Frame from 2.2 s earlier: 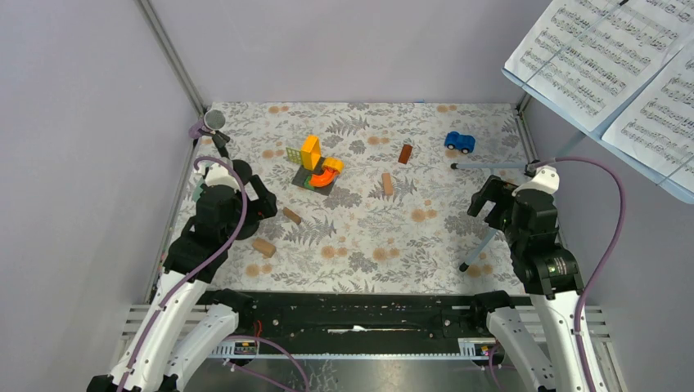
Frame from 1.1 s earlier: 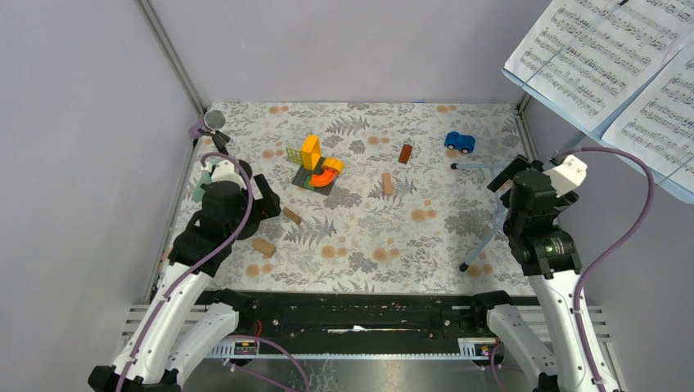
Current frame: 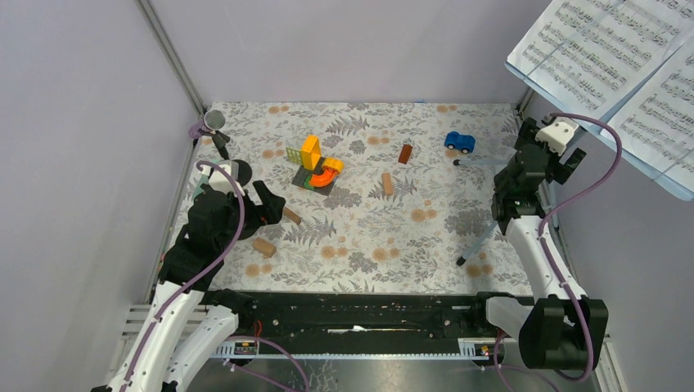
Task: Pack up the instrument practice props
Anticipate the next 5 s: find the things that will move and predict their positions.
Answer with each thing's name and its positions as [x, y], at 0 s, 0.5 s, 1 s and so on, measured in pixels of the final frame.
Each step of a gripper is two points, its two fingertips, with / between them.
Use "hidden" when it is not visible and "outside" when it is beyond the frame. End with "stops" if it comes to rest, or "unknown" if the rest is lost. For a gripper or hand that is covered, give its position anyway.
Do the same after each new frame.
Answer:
light blue music stand: [608, 105] [608, 104] [608, 100] [598, 94] [565, 94] [520, 101] [431, 119] [394, 120] [415, 106] [429, 96] [404, 88]
sheet music page: [596, 49] [596, 47] [593, 44] [578, 41] [535, 46] [504, 58] [395, 75] [333, 75] [356, 63] [376, 53] [351, 48]
sheet music page: [664, 116] [664, 115] [663, 107] [659, 87] [645, 64] [623, 52] [526, 58] [476, 61] [497, 59] [508, 54] [478, 46]
yellow and orange toy brick build: [314, 168] [314, 168] [314, 168] [314, 168] [314, 168] [314, 168] hidden hidden [314, 168] [312, 167] [301, 162]
robot's right gripper: [547, 134]/[578, 155] [553, 136]/[573, 150] [566, 135]/[575, 141] [565, 132]/[570, 135] [530, 123]/[536, 125] [479, 110]/[486, 111] [389, 142]/[395, 140] [389, 131]/[395, 130] [411, 117]/[417, 118] [421, 112]/[427, 113] [392, 101]/[398, 102]

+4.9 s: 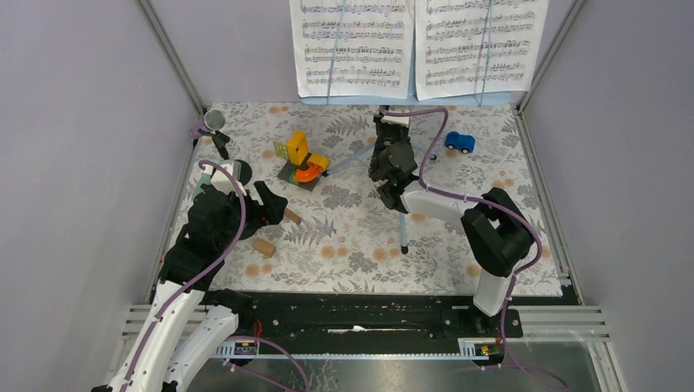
robot's left gripper: [259, 202]/[286, 199] [256, 202]/[286, 198] [255, 201]/[285, 197] [252, 194]/[282, 187] [243, 207]/[276, 199] [232, 186]/[265, 183] [239, 97]/[271, 97] [273, 57]/[299, 57] [309, 51]/[330, 54] [316, 52]/[339, 55] [316, 53]/[340, 57]
robot's right gripper: [398, 102]/[404, 103] [384, 114]/[404, 117] [393, 143]/[423, 141] [399, 202]/[431, 199] [404, 233]/[435, 231] [421, 218]/[452, 212] [409, 141]/[441, 131] [375, 89]/[408, 86] [387, 66]/[417, 70] [381, 66]/[407, 69] [377, 70]/[403, 73]

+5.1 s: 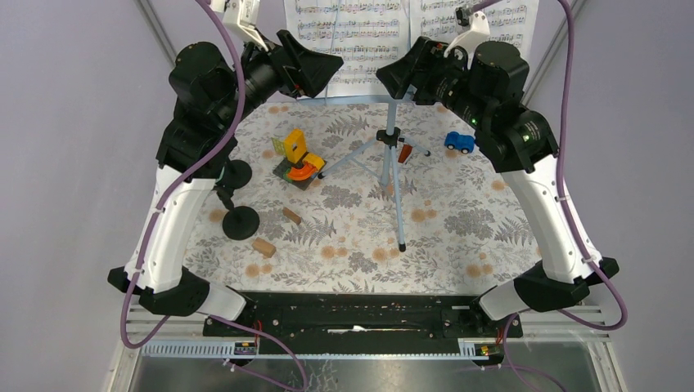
sheet music page: [348, 48] [348, 47] [342, 45] [342, 45] [342, 46] [342, 47] [342, 47] [342, 47] [342, 47] [348, 44] [365, 47]
robot's left gripper: [316, 53]/[340, 57] [318, 57]/[342, 60] [320, 62]/[344, 65] [321, 64]/[345, 67] [321, 64]/[345, 68] [321, 64]/[345, 68] [321, 64]/[346, 67] [324, 47]/[345, 48] [339, 41]/[346, 41] [342, 38]/[342, 38] [340, 40]/[340, 40]
robot's right gripper: [379, 71]/[405, 73] [382, 70]/[410, 71] [372, 68]/[400, 68] [367, 68]/[394, 65] [365, 59]/[388, 57] [367, 39]/[382, 39] [368, 34]/[372, 33] [369, 34]/[369, 34] [369, 36]/[369, 36] [371, 33]/[371, 33] [384, 29]/[384, 29]

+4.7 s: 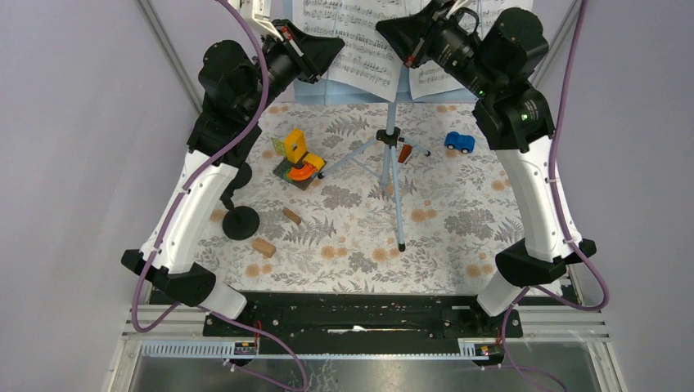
sheet music page: [354, 41] [376, 52] [430, 106] [457, 171] [462, 214] [466, 206] [474, 202] [480, 206] stops
robot's left gripper: [341, 39]/[341, 39] [339, 40]/[339, 40] [333, 42]/[340, 43] [294, 75]/[324, 82] [270, 167]/[300, 173] [270, 178]/[300, 183] [280, 178]/[309, 184] [276, 173]/[305, 178] [249, 143]/[282, 147] [270, 109]/[300, 121] [324, 71]/[350, 80]
robot's right gripper: [378, 23]/[378, 23] [400, 47]/[400, 47] [466, 114]/[466, 114] [475, 194]/[475, 194] [467, 219]/[467, 219] [473, 210]/[473, 210] [489, 219]/[491, 220] [497, 210]/[512, 229] [529, 171]/[551, 195] [526, 108]/[558, 122] [506, 77]/[524, 82]

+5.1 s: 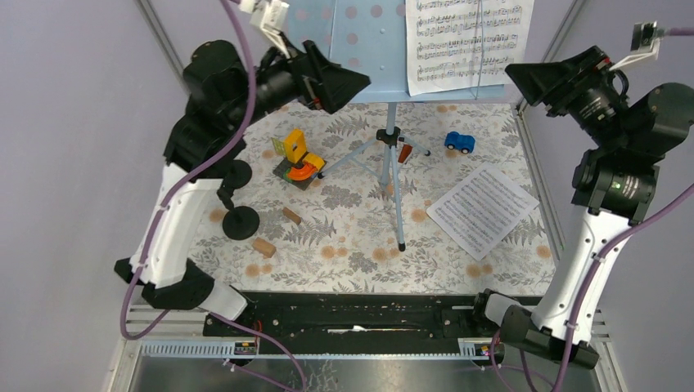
sheet music page: [467, 45] [467, 45] [467, 45] [466, 44] [470, 45] [471, 45] [470, 45] [455, 43] [415, 41] [341, 49] [307, 66]
robot's left gripper: [342, 67]/[368, 76] [382, 54]/[412, 58] [387, 38]/[418, 39] [403, 33]/[430, 33] [421, 36]/[432, 36] [426, 34]/[426, 34] [425, 33]/[425, 33] [416, 33]/[416, 33] [379, 24]/[379, 24] [320, 39]/[320, 39] [288, 76]/[288, 76]
robot's right gripper: [509, 66]/[524, 72] [498, 38]/[510, 44] [462, 47]/[475, 50] [461, 46]/[471, 49] [462, 45]/[469, 47] [462, 40]/[471, 42] [467, 32]/[470, 33] [472, 35]/[472, 35] [474, 36]/[474, 36] [474, 36]/[474, 36] [472, 40]/[490, 40]

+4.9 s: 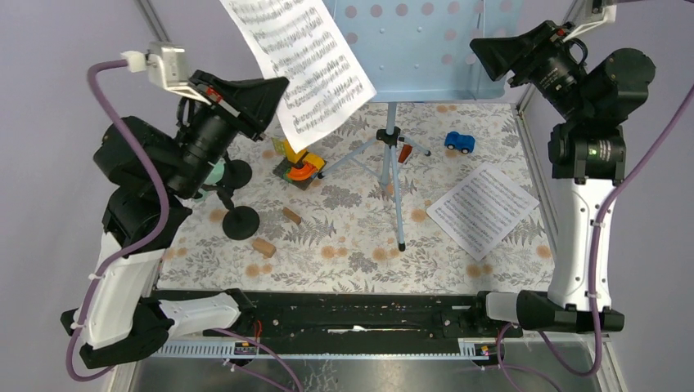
sheet music page: [304, 63] [335, 93] [352, 124] [363, 135] [361, 126] [361, 127] [368, 125] [417, 157] [455, 187] [478, 207] [476, 204]
robot's left gripper: [289, 77]/[289, 77] [313, 127]/[313, 127] [324, 155]/[324, 155] [326, 159]/[326, 159] [324, 153]/[324, 153] [323, 154]/[323, 154] [320, 150]/[326, 154] [284, 149]/[317, 164] [285, 173]/[317, 186] [285, 191]/[315, 203] [297, 195]/[326, 209]
robot's right gripper: [472, 41]/[490, 40] [467, 109]/[492, 100] [425, 160]/[431, 155] [386, 165]/[391, 156] [387, 157]/[390, 147] [383, 145]/[381, 138] [381, 147]/[381, 147] [433, 171]/[433, 171] [467, 212]/[467, 212] [480, 201]/[480, 201] [482, 195]/[482, 195]

